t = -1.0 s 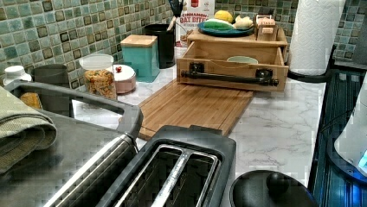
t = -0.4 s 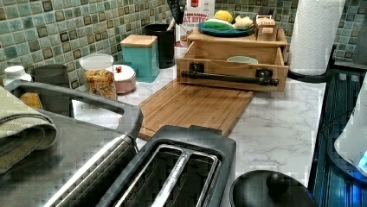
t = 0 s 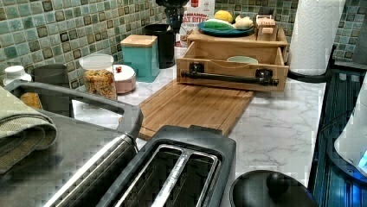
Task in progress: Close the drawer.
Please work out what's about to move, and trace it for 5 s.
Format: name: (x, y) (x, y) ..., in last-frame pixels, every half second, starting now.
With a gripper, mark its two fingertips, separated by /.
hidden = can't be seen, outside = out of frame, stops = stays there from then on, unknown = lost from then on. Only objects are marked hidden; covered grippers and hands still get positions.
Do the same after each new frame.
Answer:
wooden drawer with black handle: (233, 65) (233, 65) (233, 65) (233, 65) (233, 65) (233, 65) (233, 63) (234, 58) (236, 51) stops
black robot gripper: (175, 34)/(177, 31) (176, 49)/(178, 47) (182, 66)/(183, 63) (201, 86)/(203, 82) (216, 98)/(217, 95) (225, 94)/(225, 91) (223, 90)/(224, 86) (223, 79)/(223, 77) (225, 65)/(225, 63) stops

